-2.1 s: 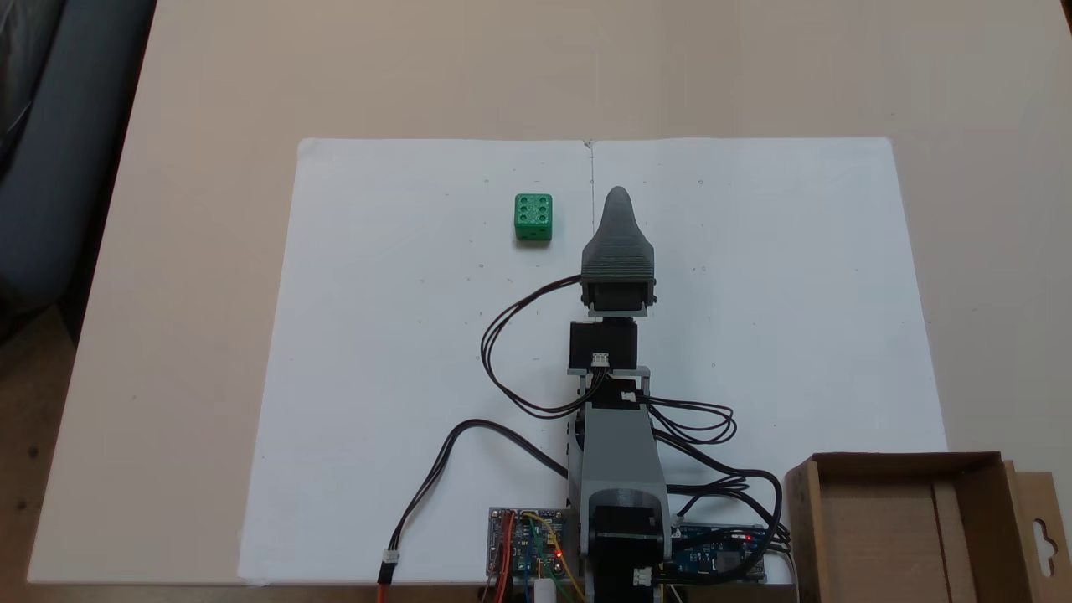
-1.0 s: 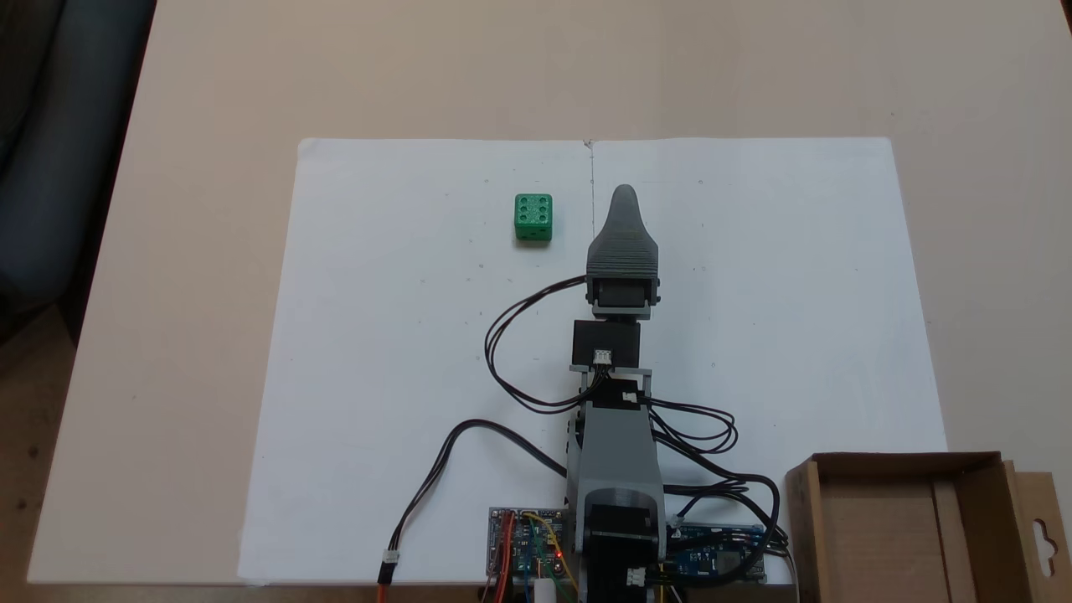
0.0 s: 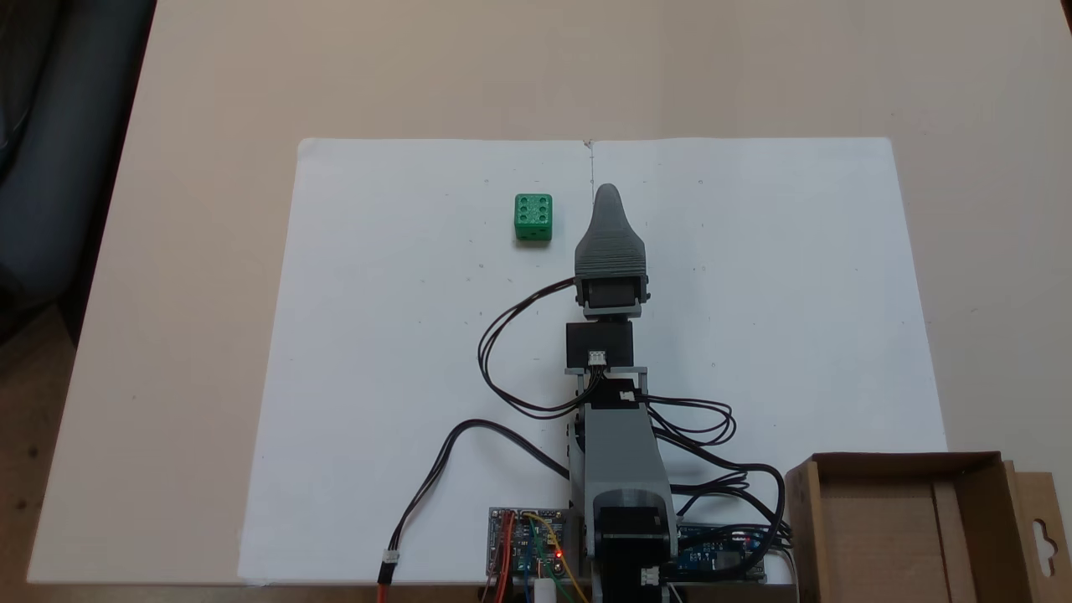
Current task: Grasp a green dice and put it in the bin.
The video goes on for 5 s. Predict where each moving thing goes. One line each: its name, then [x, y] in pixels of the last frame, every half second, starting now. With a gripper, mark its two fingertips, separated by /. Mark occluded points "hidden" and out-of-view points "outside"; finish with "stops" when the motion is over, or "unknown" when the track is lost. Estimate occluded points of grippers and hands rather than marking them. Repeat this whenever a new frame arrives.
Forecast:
gripper: [612, 208]/[611, 201] [617, 165]/[617, 175] [626, 85]/[625, 131] [645, 120]/[636, 182] [629, 109]/[620, 177] [591, 76]/[577, 145] [559, 93]/[546, 157] [550, 104]/[537, 167] [551, 103]/[538, 166] [540, 116]/[529, 177] [520, 111]/[512, 172]

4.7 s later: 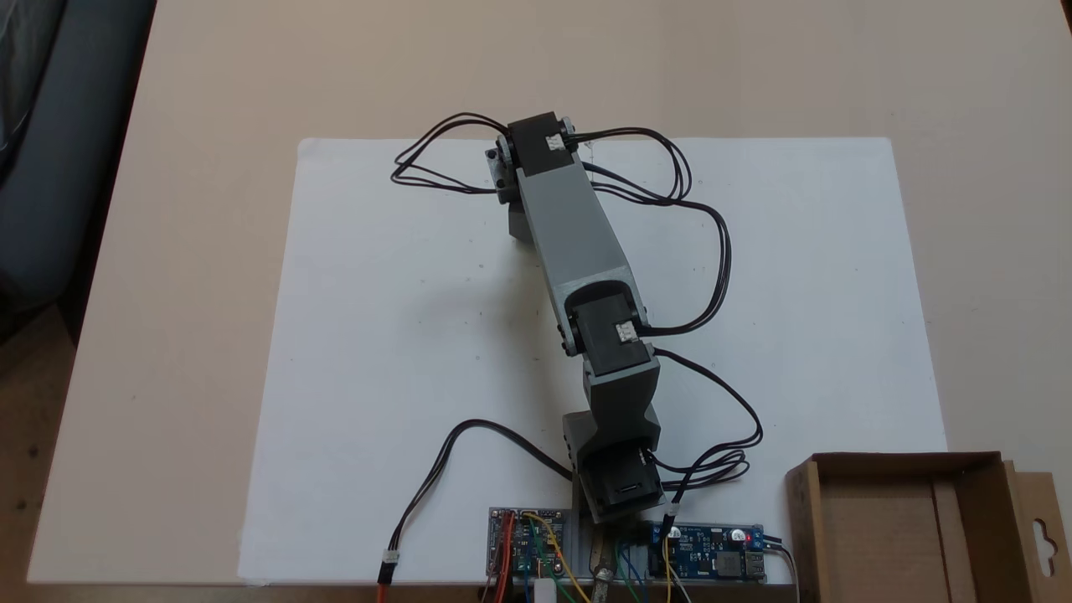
gripper: [525, 113]/[516, 174] [519, 110]/[511, 171] [522, 117]/[513, 175] [526, 129]/[517, 184] [525, 137]/[517, 190] [531, 137]/[522, 188] [531, 139]/[523, 188] [526, 145]/[518, 190] [524, 163]/[520, 189] [604, 106]/[596, 136] [859, 114]/[833, 144]

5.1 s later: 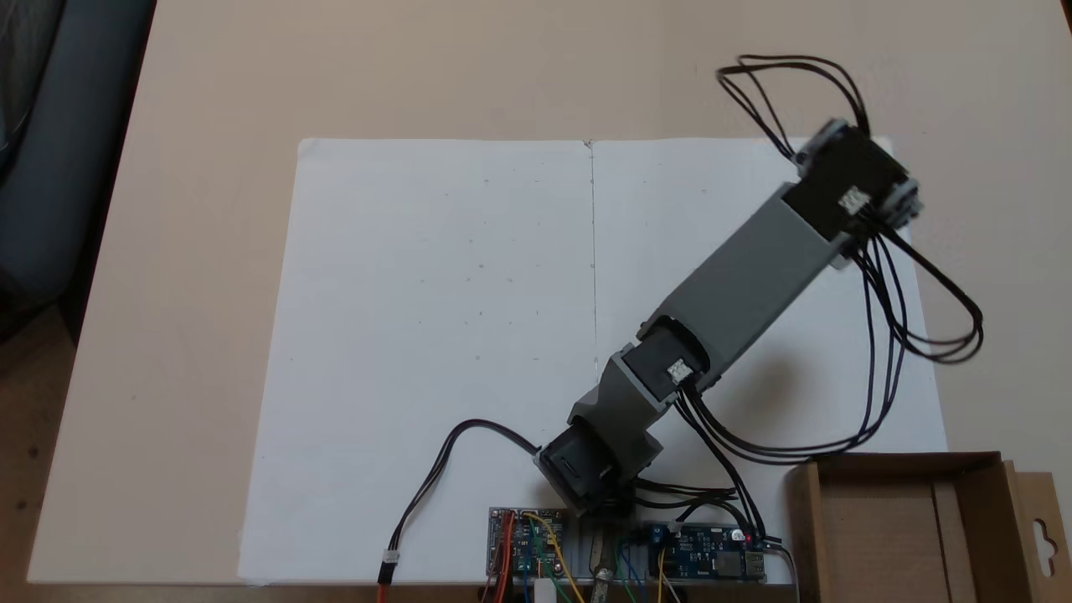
gripper: [924, 151]/[893, 179] outside/[1045, 448] [1048, 519]/[1006, 526] [1051, 513]/[977, 524] outside/[1006, 364] [863, 13]/[823, 77] [666, 53]/[652, 118] [616, 115]/[609, 173] [610, 189]/[604, 232] [616, 191]/[608, 216] [624, 205]/[616, 201]

